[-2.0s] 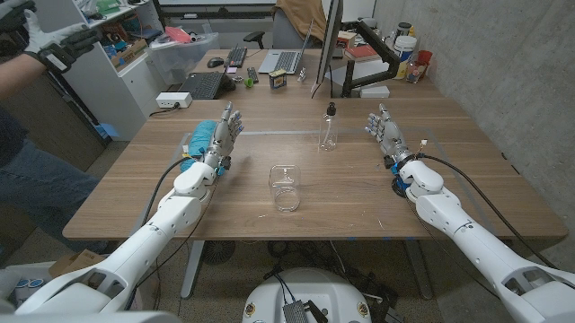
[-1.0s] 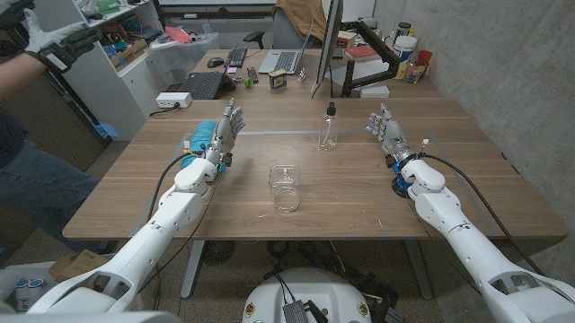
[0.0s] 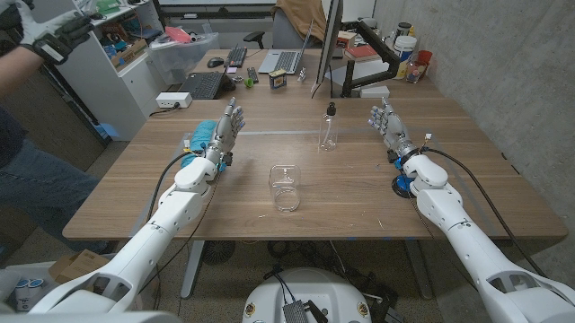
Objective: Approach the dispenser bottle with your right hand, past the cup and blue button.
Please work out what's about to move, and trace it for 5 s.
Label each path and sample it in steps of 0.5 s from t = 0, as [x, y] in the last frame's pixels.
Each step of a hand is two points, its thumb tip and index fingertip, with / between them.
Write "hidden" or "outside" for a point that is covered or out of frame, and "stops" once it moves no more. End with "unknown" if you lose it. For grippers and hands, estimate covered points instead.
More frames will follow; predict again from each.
right robot hand: [384, 99]/[373, 108] [383, 95]/[373, 104] [383, 93]/[373, 102] [382, 91]/[372, 99] [380, 88]/[371, 96] [378, 86]/[370, 94] [377, 83]/[369, 92] [375, 81]/[366, 89] [372, 78]/[365, 84] [367, 76]/[363, 80] [363, 75]/[359, 79]
gloved human hand on the right: [18, 0]/[78, 11] [16, 0]/[75, 8] [15, 0]/[73, 5] [11, 0]/[69, 1] [7, 0]/[64, 0] [4, 0]/[60, 0] [1, 0]/[56, 0] outside outside outside outside

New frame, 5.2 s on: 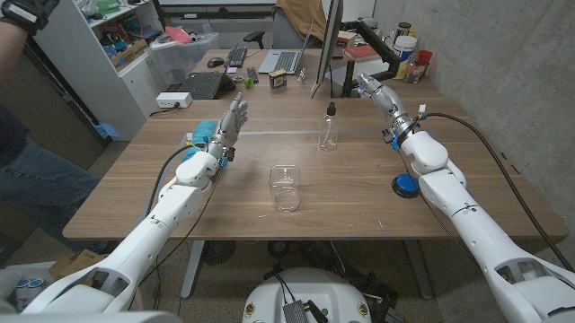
right robot hand: [361, 74]/[358, 78] [357, 74]/[354, 76] [351, 74]/[351, 73] [347, 74]/[348, 71] [344, 74]/[344, 70] [337, 76]/[338, 69] [330, 78]/[331, 69] [325, 79]/[326, 68] [320, 81]/[322, 69] [316, 83]/[318, 72] [313, 85]/[315, 72]

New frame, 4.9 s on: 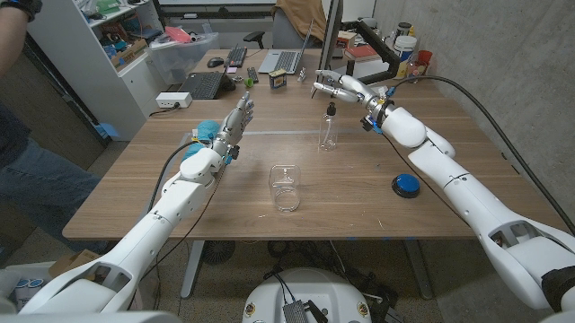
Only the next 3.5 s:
right robot hand: [314, 84]/[315, 72] [311, 86]/[313, 72] [308, 89]/[310, 74] [306, 93]/[308, 77] [305, 96]/[306, 80] [304, 100]/[305, 82] [303, 104]/[306, 85] [303, 106]/[305, 86]

